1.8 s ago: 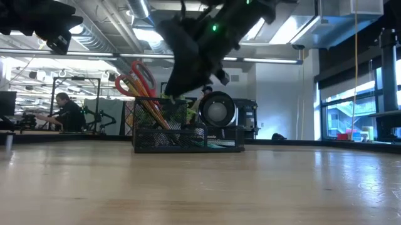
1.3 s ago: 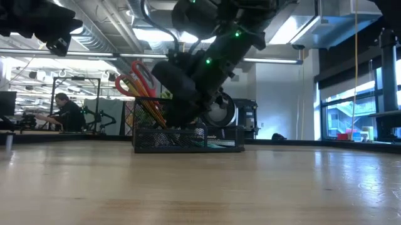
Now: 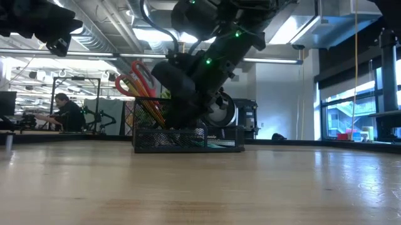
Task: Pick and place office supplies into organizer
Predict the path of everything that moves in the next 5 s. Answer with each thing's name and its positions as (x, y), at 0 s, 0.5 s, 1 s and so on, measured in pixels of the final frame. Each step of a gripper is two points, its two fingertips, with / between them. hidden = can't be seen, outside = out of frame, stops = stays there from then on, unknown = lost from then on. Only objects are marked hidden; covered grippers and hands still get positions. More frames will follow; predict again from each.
robot's left gripper: (81, 23)/(74, 16) (81, 23)/(74, 16) (81, 23)/(75, 16) (80, 27)/(74, 21) (80, 32)/(73, 26) (79, 32)/(73, 26) (80, 32)/(73, 26) (80, 33)/(73, 26) stops
robot's right gripper: (166, 127)/(175, 127) (221, 64)/(226, 72) (374, 37)/(367, 43) outside outside outside outside outside outside outside outside

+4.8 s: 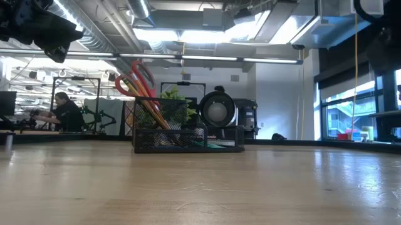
blue paper clip: hidden hidden hidden hidden hidden hidden hidden hidden (190, 63) (168, 98) (170, 120)
robot's right gripper: outside outside outside outside outside outside outside (347, 89)/(344, 92) (194, 52)/(197, 54) (168, 107)/(171, 107) (170, 127)/(174, 127)

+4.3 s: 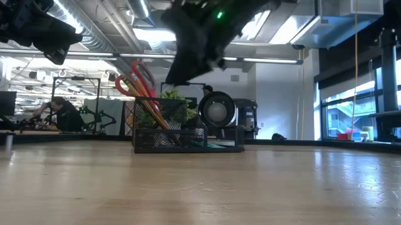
blue paper clip: (167, 88) (169, 110) (171, 131) (172, 144) stops
robot's left gripper: (81, 37)/(75, 31) (80, 40)/(75, 34) (80, 39)/(75, 34) (80, 39)/(75, 34) (82, 38)/(76, 31) (89, 36)/(86, 30) (102, 49)/(103, 46) (104, 48)/(106, 45) (104, 39)/(105, 37) (105, 47)/(107, 44) (108, 56)/(109, 54)
robot's right gripper: (171, 79)/(175, 80) (170, 123)/(173, 123) (170, 127)/(174, 127) (169, 127)/(177, 126) (196, 34)/(200, 38) (236, 27)/(238, 33) (265, 47)/(267, 52) (281, 51)/(282, 56) (295, 55)/(296, 60) (302, 50)/(302, 56) (302, 50)/(302, 56)

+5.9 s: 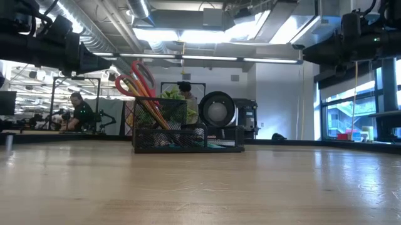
robot's right gripper: (302, 52)/(302, 58) (301, 61)/(302, 66) (301, 64)/(303, 68) (306, 72)/(308, 76) (305, 78)/(308, 82) stops

